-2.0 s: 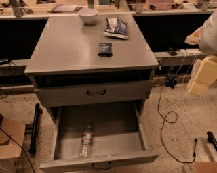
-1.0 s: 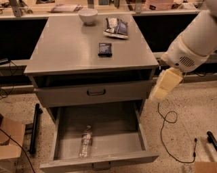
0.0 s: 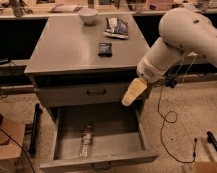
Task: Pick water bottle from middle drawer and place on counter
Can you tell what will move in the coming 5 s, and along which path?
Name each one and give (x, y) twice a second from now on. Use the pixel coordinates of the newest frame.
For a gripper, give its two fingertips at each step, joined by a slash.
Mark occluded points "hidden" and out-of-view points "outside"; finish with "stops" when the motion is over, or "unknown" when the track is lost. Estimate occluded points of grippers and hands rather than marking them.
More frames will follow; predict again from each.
robot gripper with yellow fingers: (124, 104)/(142, 73) (116, 115)/(133, 89) (110, 124)/(128, 100) (106, 127)/(126, 105) (105, 128)/(126, 106) (93, 126)/(119, 116) (82, 124)/(111, 125) (77, 125)/(106, 130) (73, 127)/(102, 135) (73, 133)/(102, 142) (76, 137)/(100, 145)

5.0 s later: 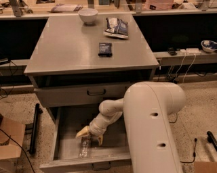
clear plastic water bottle: (86, 142) (86, 142) (86, 141) (87, 138) (87, 134) (88, 130) (89, 124) (118, 106) (132, 93) (146, 80) (149, 74)
robot gripper with yellow fingers: (76, 137)/(100, 145) (80, 141)/(92, 145) (80, 139)/(91, 143) (81, 136)/(91, 138) (82, 134)/(89, 132) (82, 131)/(87, 126) (84, 127)/(89, 120) (113, 110)/(118, 101) (126, 97)/(132, 88) (140, 85)/(146, 75) (143, 79)/(150, 69)

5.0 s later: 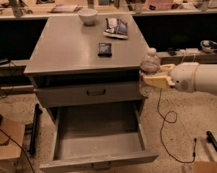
clear plastic water bottle: (149, 74) (131, 49) (106, 29) (83, 16) (71, 12) (67, 19) (69, 30) (71, 34) (74, 39) (74, 41) (75, 42)
robot gripper with yellow fingers: (143, 79)/(150, 69) (126, 58)/(131, 43) (103, 40)/(105, 21) (82, 26)/(81, 8) (70, 21)/(70, 4) (68, 29)/(67, 12) (69, 38)/(67, 23) (72, 42)/(70, 28) (76, 45)/(72, 34) (76, 47)/(73, 35) (77, 48)/(73, 36)

